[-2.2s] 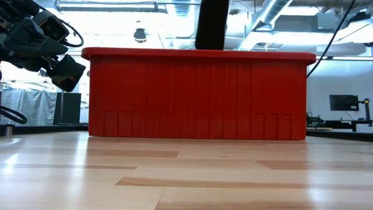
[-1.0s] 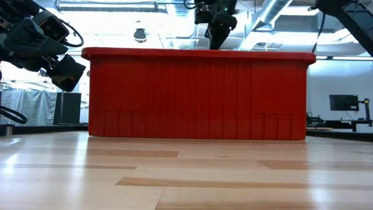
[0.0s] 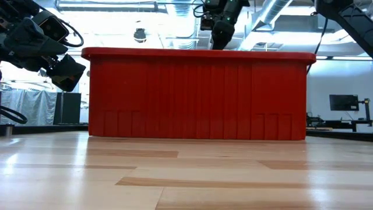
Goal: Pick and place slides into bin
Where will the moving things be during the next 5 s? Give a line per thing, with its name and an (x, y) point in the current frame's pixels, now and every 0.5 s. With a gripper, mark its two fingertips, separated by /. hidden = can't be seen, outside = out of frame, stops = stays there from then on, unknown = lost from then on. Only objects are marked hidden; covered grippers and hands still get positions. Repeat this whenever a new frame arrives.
robot's right gripper: (212, 58)/(212, 58) (210, 64)/(210, 64) (209, 77)/(209, 77) (216, 80)/(216, 80) (218, 80)/(218, 80) (218, 78)/(218, 78) (225, 103)/(225, 103) (218, 106)/(218, 106) (221, 108)/(221, 108) (219, 107)/(220, 109) (221, 96)/(221, 98)

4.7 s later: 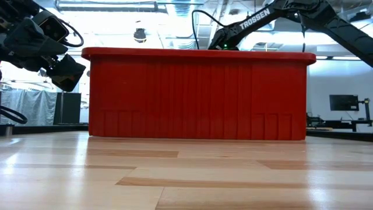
robot's left gripper: (83, 70)/(67, 55) (83, 70)/(67, 55) (83, 70)/(67, 55) (83, 70)/(67, 55) (83, 70)/(67, 55) (83, 70)/(67, 55) (83, 70)/(67, 55) (83, 70)/(67, 55) (83, 70)/(67, 55) (87, 69)/(71, 57) (96, 76)/(87, 67)
robot's right gripper: (220, 106)/(220, 109) (214, 77)/(215, 79) outside/(221, 2) outside outside outside outside/(310, 0) (315, 30)/(309, 37) (310, 50)/(305, 55) (301, 61)/(297, 65) (301, 61)/(297, 65)

